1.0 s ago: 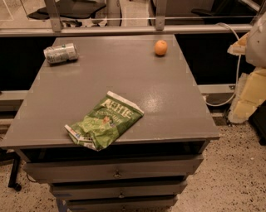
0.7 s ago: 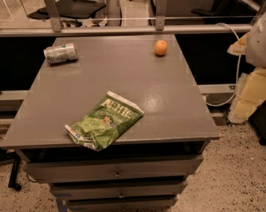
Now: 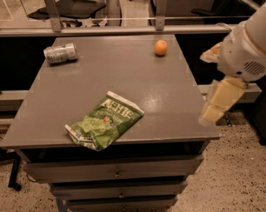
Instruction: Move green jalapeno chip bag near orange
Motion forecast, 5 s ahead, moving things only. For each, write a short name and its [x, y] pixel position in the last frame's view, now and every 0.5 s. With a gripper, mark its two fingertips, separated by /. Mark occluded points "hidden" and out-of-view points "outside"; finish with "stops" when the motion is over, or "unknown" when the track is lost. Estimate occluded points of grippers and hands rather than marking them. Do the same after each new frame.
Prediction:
green jalapeno chip bag: [105, 121] [105, 121] [105, 121] [105, 121] [105, 121] [105, 120] [105, 119] [106, 119] [108, 121] [125, 113] [131, 110]
robot gripper: [201, 58]/[203, 123] [166, 66]/[166, 129] [139, 77]/[138, 139] [122, 86]/[120, 151] [111, 96]/[108, 154] [103, 106]/[98, 152] [95, 116]/[89, 149] [92, 121]/[88, 138] [92, 120]/[90, 128] [107, 105]/[107, 112] [113, 99]/[113, 105]

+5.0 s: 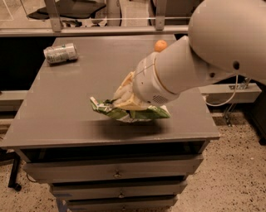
green jalapeno chip bag: [131, 110] [136, 106] [145, 92] [154, 80] [163, 69] [168, 63] [171, 59] [172, 58] [172, 57] [168, 58] [166, 59]
robot gripper: [113, 99]/[113, 105] [120, 96]/[121, 102] [132, 83]/[133, 89] [142, 70]/[144, 76] [153, 56]/[154, 63] [156, 53]/[158, 58] [160, 49]/[162, 53] [161, 48]/[163, 52] [162, 46]/[164, 51] [159, 48]/[161, 52] [161, 42]/[163, 61]

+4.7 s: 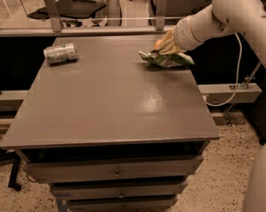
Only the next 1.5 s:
robot gripper: [158, 48]/[160, 53] [163, 40]/[164, 65] [168, 31]/[169, 76] [171, 26]/[172, 84]

